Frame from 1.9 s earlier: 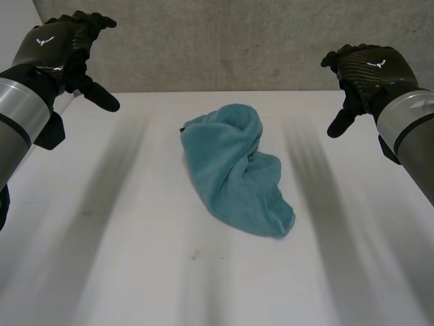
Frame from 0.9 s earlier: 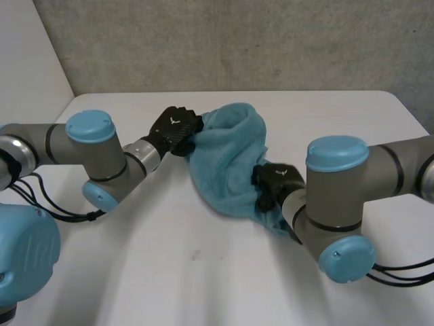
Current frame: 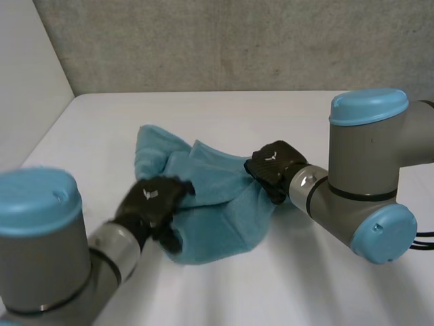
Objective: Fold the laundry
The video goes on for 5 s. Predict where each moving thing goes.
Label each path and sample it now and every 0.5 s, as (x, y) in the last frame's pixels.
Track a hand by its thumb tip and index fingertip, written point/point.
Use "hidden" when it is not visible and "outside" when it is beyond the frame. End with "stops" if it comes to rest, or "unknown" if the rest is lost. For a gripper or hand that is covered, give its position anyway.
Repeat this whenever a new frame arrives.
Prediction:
teal towel: (210, 196) (214, 194) (216, 166) (197, 186) (190, 201) (187, 205) (184, 198) (191, 180) (168, 161) (181, 154) (208, 94)
left hand: (178, 251)/(193, 192) (160, 189)/(174, 151) (153, 130)/(161, 105) (136, 216)/(143, 190) (146, 210)/(156, 172) (157, 187)/(170, 157) (152, 175)/(160, 157) (118, 138)/(125, 113) (100, 99)/(103, 67) (91, 129)/(91, 100) (97, 59)/(94, 33)
right hand: (270, 195)/(248, 168) (271, 209)/(254, 188) (271, 134)/(256, 109) (256, 189)/(236, 169) (256, 216)/(234, 198) (259, 219)/(238, 201) (265, 209)/(245, 191) (304, 199)/(290, 155) (270, 219)/(263, 165) (306, 150)/(290, 115) (320, 60)/(306, 31)

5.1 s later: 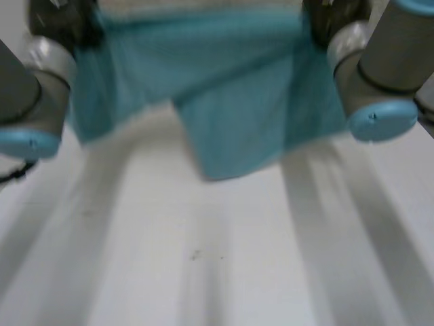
teal towel: (213, 79) (207, 165) (217, 183) (214, 183) (203, 179) (165, 161) (160, 143) (213, 149) (230, 128) (227, 102) (226, 132)
left hand: (99, 39)/(95, 14) (110, 153)/(108, 134) (103, 206)/(111, 158) (109, 195)/(116, 159) (93, 147)/(96, 120) (73, 108)/(75, 81) (43, 96)/(40, 76) (58, 111)/(56, 91) (80, 105)/(80, 81) (83, 112)/(80, 89) (84, 156)/(84, 134)
right hand: (320, 42)/(307, 14) (281, 173)/(265, 148) (278, 206)/(262, 185) (282, 210)/(267, 183) (296, 213)/(281, 170) (299, 202)/(288, 166) (347, 142)/(340, 115) (389, 101)/(378, 77) (359, 98)/(346, 74) (347, 117)/(336, 92) (355, 162)/(348, 142)

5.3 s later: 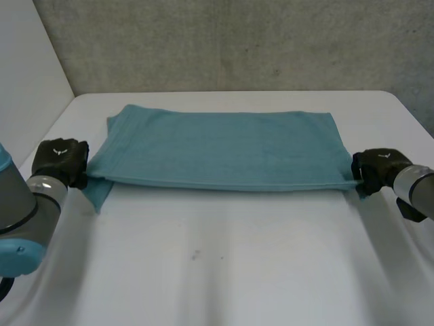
teal towel: (226, 150) (229, 102) (232, 53) (232, 80) (229, 162) (228, 157) (239, 187) (246, 176) (243, 171) (238, 171) (236, 172)
left hand: (85, 182)/(87, 161) (70, 117)/(72, 99) (56, 52)/(57, 37) (71, 85)/(74, 66) (102, 195)/(111, 167) (87, 200)/(95, 172) (68, 220)/(85, 196) (97, 156)/(111, 137) (113, 140)/(130, 107) (118, 148)/(138, 97) (104, 182)/(118, 124)
right hand: (359, 190)/(355, 171) outside outside outside (385, 175)/(373, 147) (398, 178)/(386, 149) (421, 220)/(406, 199) (398, 173)/(384, 151) (393, 144)/(382, 106) (395, 146)/(385, 95) (391, 200)/(377, 156)

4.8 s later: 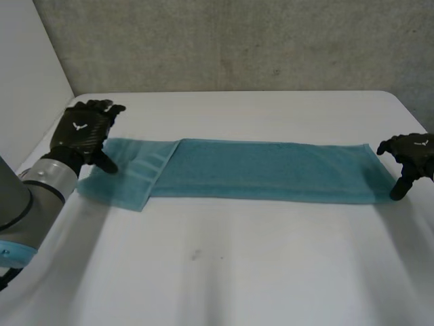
left hand: (115, 170)/(124, 109) (88, 201)/(108, 147) (89, 179)/(101, 149) (81, 159)/(88, 127) (115, 179)/(125, 149) (116, 174)/(127, 145) (123, 174)/(133, 150) (127, 185)/(138, 160) (126, 185)/(137, 160) (109, 132)/(112, 117) (108, 161)/(118, 123)
right hand: (393, 197)/(379, 152) (389, 205)/(374, 161) (387, 211)/(372, 166) (387, 213)/(371, 169) (385, 218)/(369, 175) (386, 220)/(368, 177) (385, 219)/(368, 176) (384, 221)/(367, 178) (383, 224)/(365, 182) (380, 228)/(361, 186) (379, 229)/(361, 187)

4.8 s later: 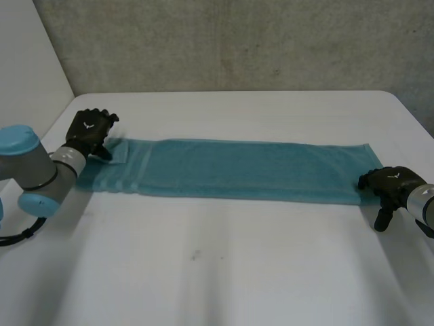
teal towel: (235, 170) (235, 170) (235, 170) (235, 170) (250, 172) (275, 176) (238, 178) (222, 179) (229, 180) (202, 175) (199, 183)
left hand: (110, 158)/(117, 120) (106, 164)/(119, 127) (77, 139)/(85, 101) (109, 164)/(118, 121) (117, 171)/(126, 126) (107, 166)/(116, 120) (94, 160)/(100, 111) (124, 162)/(135, 114) (146, 168)/(156, 122) (120, 162)/(126, 105) (152, 158)/(157, 99)
right hand: (379, 229)/(361, 187) (379, 229)/(361, 187) (381, 230)/(362, 188) (380, 209)/(369, 183) (389, 181)/(381, 160) (405, 149)/(397, 123) (234, 158)/(217, 121) (228, 174)/(207, 125) (298, 185)/(285, 154) (198, 173)/(179, 140) (215, 169)/(197, 111)

